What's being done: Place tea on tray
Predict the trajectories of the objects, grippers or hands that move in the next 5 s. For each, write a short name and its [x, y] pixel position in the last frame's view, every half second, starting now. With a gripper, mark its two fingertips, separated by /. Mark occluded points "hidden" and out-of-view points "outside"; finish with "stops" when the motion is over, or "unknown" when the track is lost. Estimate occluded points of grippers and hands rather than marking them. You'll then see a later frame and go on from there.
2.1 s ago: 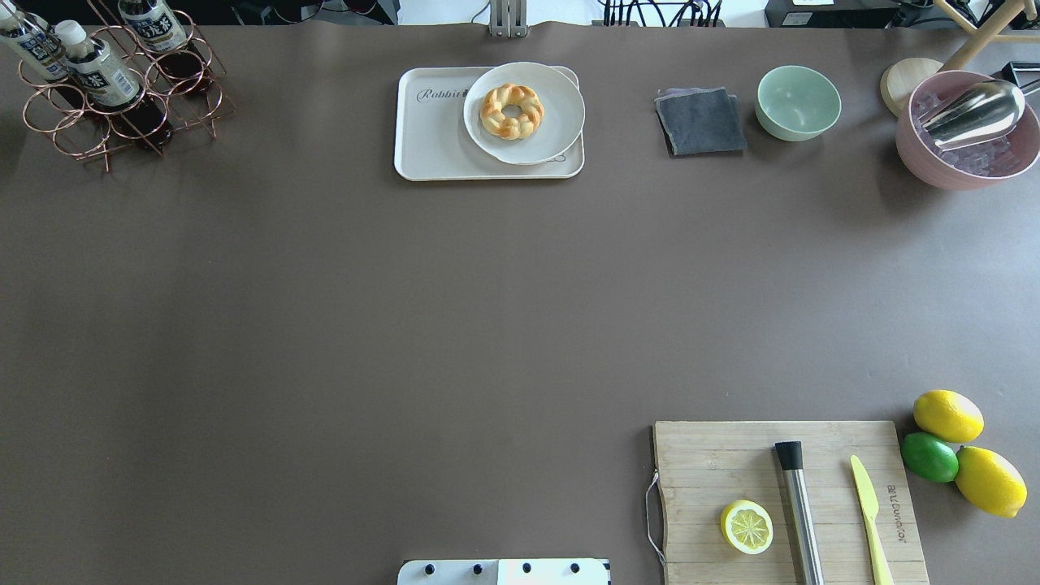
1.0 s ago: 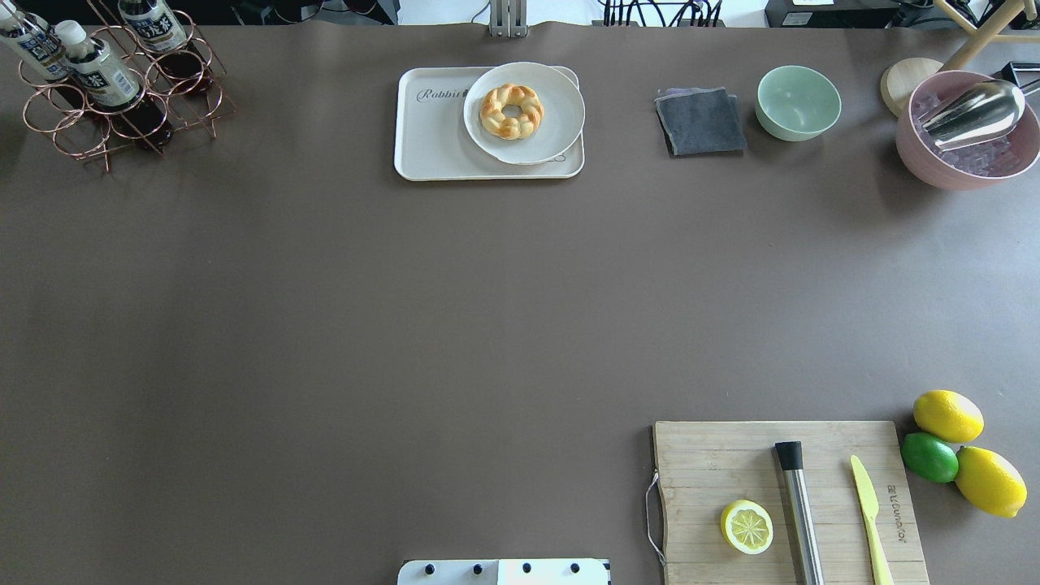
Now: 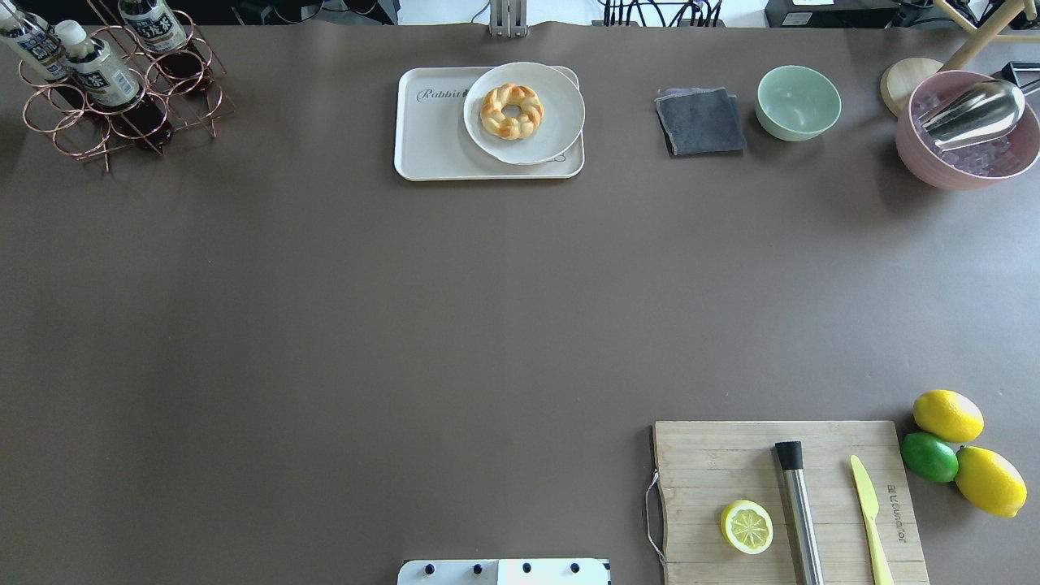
robot's left gripper: outside outside outside outside outside outside/[32, 98] outside/[58, 57] [13, 27]/[81, 43] [48, 45]/[109, 58] [47, 49]/[104, 62] [39, 39]/[92, 51]

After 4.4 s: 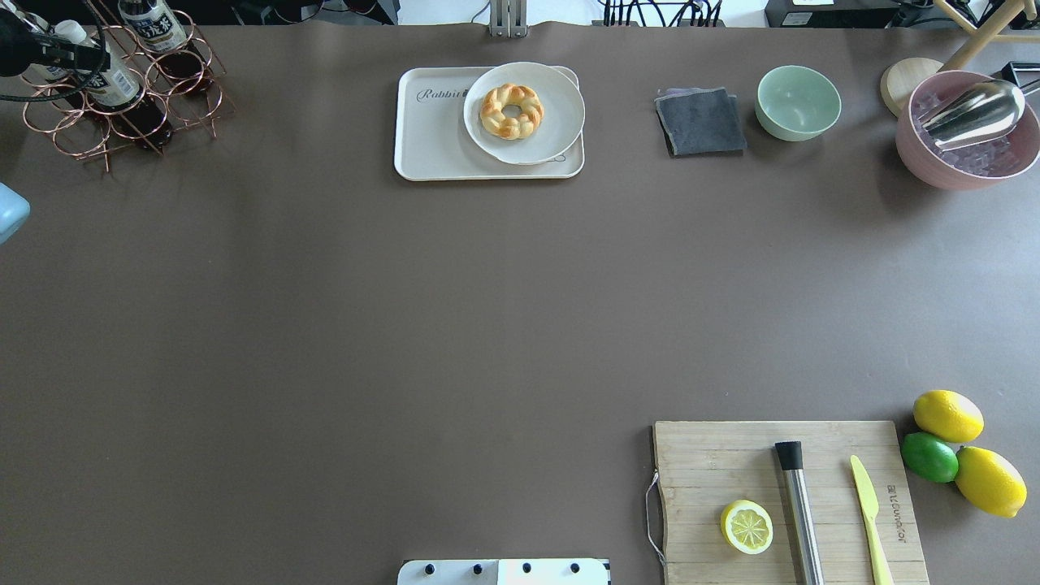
tea bottle with white cap: [115, 88] [115, 88] [115, 88] [115, 88] [115, 86] [104, 68] [93, 46] [115, 40] [150, 42] [291, 93] [392, 140]
robot's left gripper: [48, 49]/[105, 62] [39, 40]/[93, 52] [44, 31]/[92, 41] [48, 28]/[95, 37] [63, 31]/[87, 36] [48, 6]/[71, 10] outside outside outside [236, 12]/[264, 11] [397, 107]/[424, 104]

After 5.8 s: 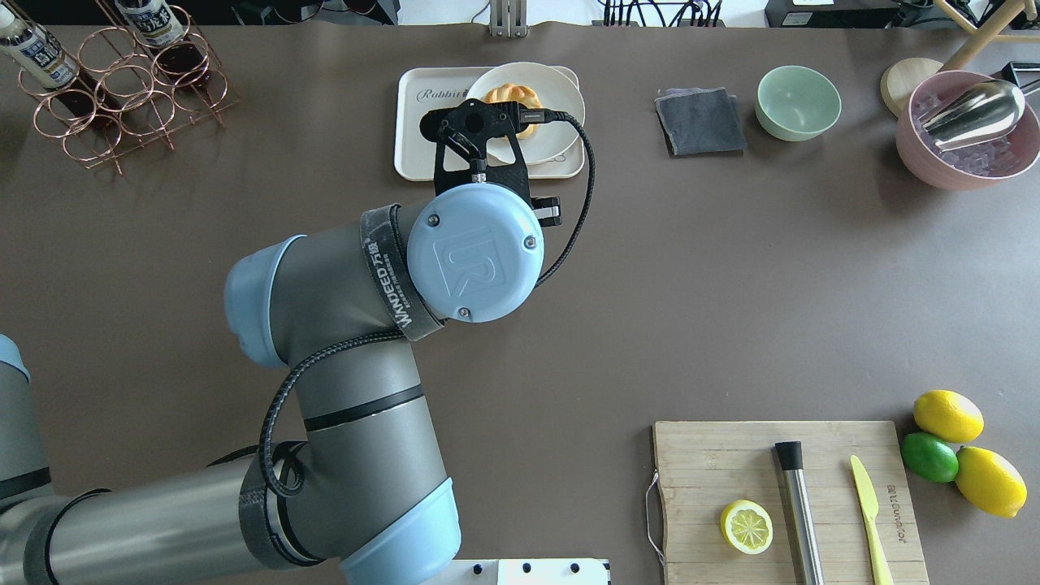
robot's left gripper: [480, 217]/[507, 215] [480, 239]/[506, 237] [472, 241]/[509, 239] [449, 244]/[525, 240] [399, 215]/[478, 215] [228, 119]/[310, 133] outside/[76, 125] outside outside outside outside
robot's right gripper: outside outside outside outside outside [1027, 140]/outside [842, 127]/[913, 136] [673, 174]/[747, 181] [583, 221]/[659, 232] [514, 264]/[592, 274] [474, 269]/[552, 280]

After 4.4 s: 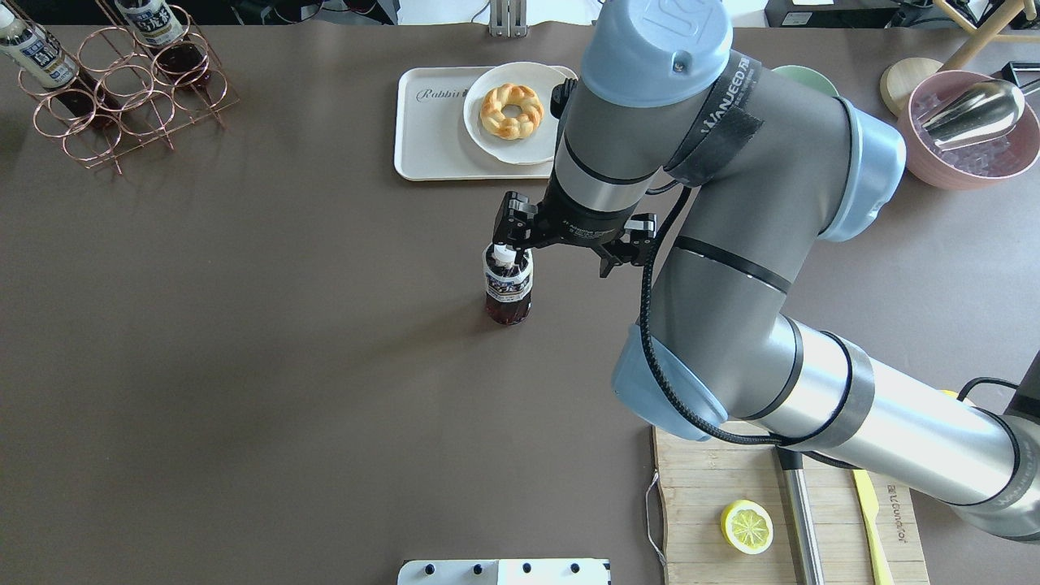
tea bottle with white cap: [509, 280] [509, 280] [509, 280] [509, 280] [509, 280] [509, 280] [507, 280] [505, 262] [491, 207] [462, 141] [441, 100]
robot's right gripper: [519, 261]/[596, 271] [476, 270]/[554, 282] [482, 247]/[557, 252] [470, 249]/[541, 252] [466, 252]/[534, 255] [477, 245]/[534, 247] [483, 255]/[524, 258] [492, 249]/[519, 250] [470, 177]/[499, 180] [426, 94]/[453, 97] [410, 55]/[435, 59]

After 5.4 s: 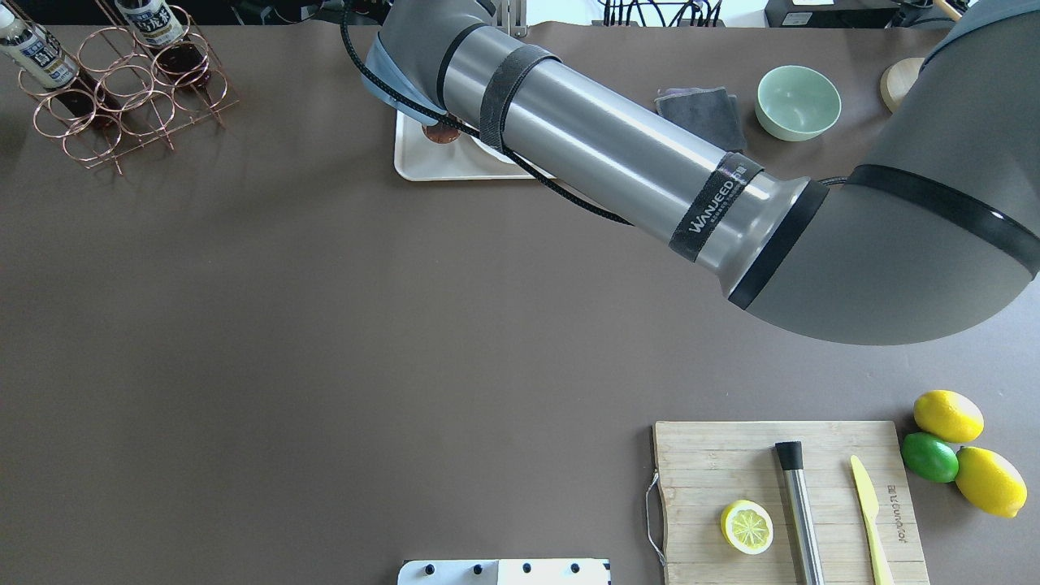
robot's right gripper: [411, 50]/[436, 54] [416, 46]/[440, 49] [405, 56]/[429, 59] [400, 57]/[423, 60] [384, 51]/[435, 57] [370, 38]/[437, 46] [358, 18]/[432, 29] [444, 52]/[527, 57] [716, 129]/[802, 113] [977, 169]/outside outside

